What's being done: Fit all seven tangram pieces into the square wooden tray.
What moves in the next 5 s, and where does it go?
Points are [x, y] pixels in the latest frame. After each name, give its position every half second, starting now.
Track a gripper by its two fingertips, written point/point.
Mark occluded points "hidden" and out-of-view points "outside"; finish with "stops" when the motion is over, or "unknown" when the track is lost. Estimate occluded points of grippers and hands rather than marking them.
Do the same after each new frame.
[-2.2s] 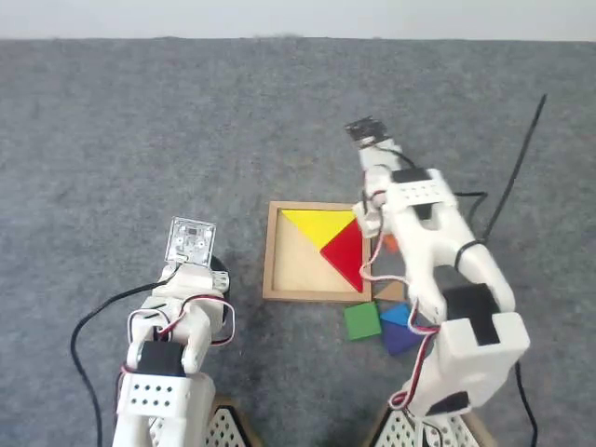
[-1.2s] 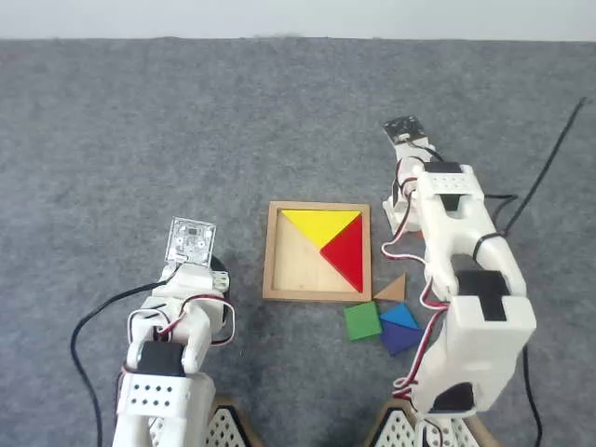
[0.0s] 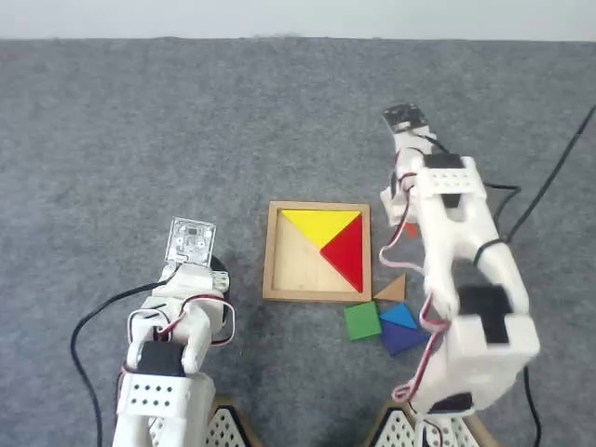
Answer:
orange parallelogram: [415, 210] [335, 235] [322, 251] [299, 247] [292, 244] [294, 244] [295, 243] [294, 243] [290, 243] stops
right gripper: [404, 215]/[427, 210] [328, 244]/[347, 234] [314, 261]/[332, 248] [291, 257]/[311, 245] [283, 254]/[305, 243] [296, 242]/[319, 233] [306, 241]/[327, 231] [305, 250]/[325, 239] [298, 253]/[316, 242] [317, 251]/[335, 240] [345, 250]/[363, 240]

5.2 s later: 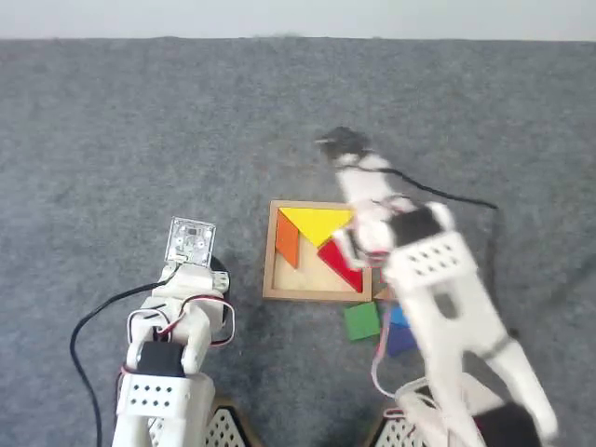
small tan triangle: [394, 291] hidden hidden hidden hidden hidden [435, 255] [431, 253] [431, 253] hidden hidden
right gripper: [356, 250]/[374, 240] [385, 289]/[407, 281] [383, 292]/[406, 288] [399, 277]/[419, 279] [417, 264]/[435, 268] [430, 252]/[446, 259] [426, 242]/[440, 254] [424, 242]/[438, 253] [426, 244]/[442, 249] [360, 233]/[377, 229] [332, 240]/[348, 234]

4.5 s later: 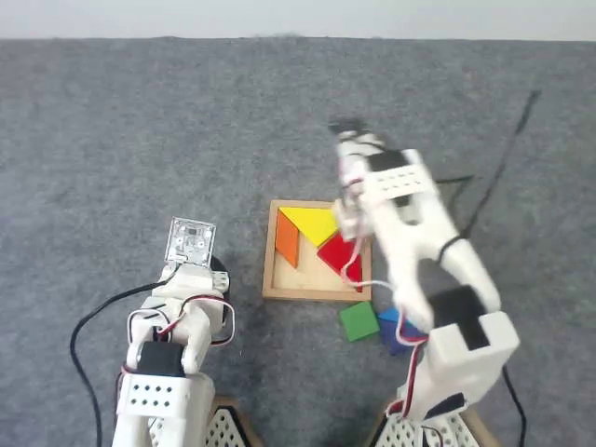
square wooden tray: [318, 250] [321, 246] [324, 241] [326, 239] [327, 238] [328, 236] [328, 233] [328, 230] [329, 227] [332, 221] [332, 221]
large yellow triangle: [318, 222] [323, 217] [329, 213] [332, 211] [334, 210] [334, 209] [335, 206] [336, 203] [338, 201] [343, 196] [343, 196]
large red triangle: [346, 253] [350, 250] [354, 247] [356, 244] [357, 243] [357, 242] [357, 239] [357, 236] [358, 233] [360, 227] [360, 227]
orange parallelogram: [287, 238] [290, 235] [293, 232] [295, 228] [296, 226] [297, 223] [298, 220] [299, 218] [302, 214] [310, 205] [310, 205]
right gripper: [360, 233]/[377, 229] [332, 240]/[348, 234] [304, 248]/[318, 238] [299, 244]/[314, 234] [305, 243]/[320, 233] [313, 245]/[328, 236] [318, 241]/[333, 232] [316, 242]/[331, 233] [314, 250]/[328, 240] [322, 232]/[337, 223] [332, 256]/[346, 247]

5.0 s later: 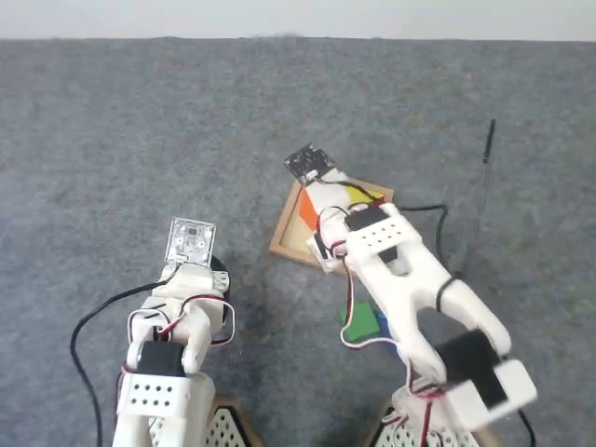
right gripper: [332, 256]/[346, 247] [327, 239]/[342, 229] [329, 225]/[344, 215] [329, 249]/[345, 239] [329, 283]/[345, 271] [341, 298]/[362, 281] [351, 318]/[379, 298] [349, 335]/[381, 311] [352, 326]/[383, 304] [351, 294]/[381, 275] [328, 259]/[356, 239]

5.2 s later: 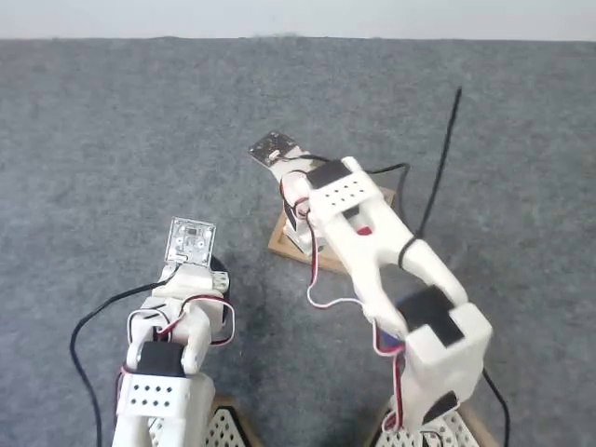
large red triangle: [360, 227] [360, 227] [363, 224] [366, 221] [369, 218] stops
green square: hidden [329, 236] [336, 235] [343, 234] [349, 233] [340, 230] [334, 222] [332, 224] stops
right gripper: [314, 247]/[342, 225] [316, 246]/[344, 225] [339, 239]/[364, 222] [363, 232]/[384, 218] [376, 231]/[393, 220] [363, 236]/[378, 225] [357, 230]/[372, 220] [352, 230]/[367, 220] [347, 232]/[362, 222] [355, 242]/[370, 232] [362, 252]/[377, 243]

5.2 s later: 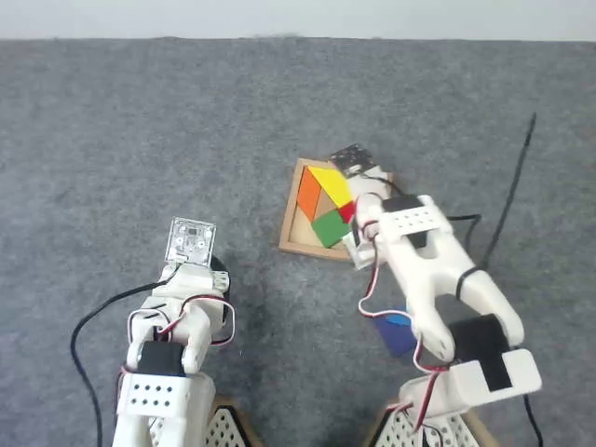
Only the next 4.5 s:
orange parallelogram: [309, 194] [310, 199] [311, 204] stops
green square: [331, 228] [336, 230] [341, 231] stops
small light blue triangle: [405, 318] [407, 318] [409, 318] [411, 319] [414, 319] [417, 319] [415, 310] [416, 308] [421, 316] hidden
right gripper: [365, 256]/[380, 247] [378, 275]/[393, 266] [391, 295]/[406, 286] [398, 306]/[413, 296] [402, 312]/[416, 300] [406, 318]/[420, 305] [405, 294]/[419, 281] [406, 286]/[421, 273] [409, 310]/[428, 294] [411, 318]/[431, 301]

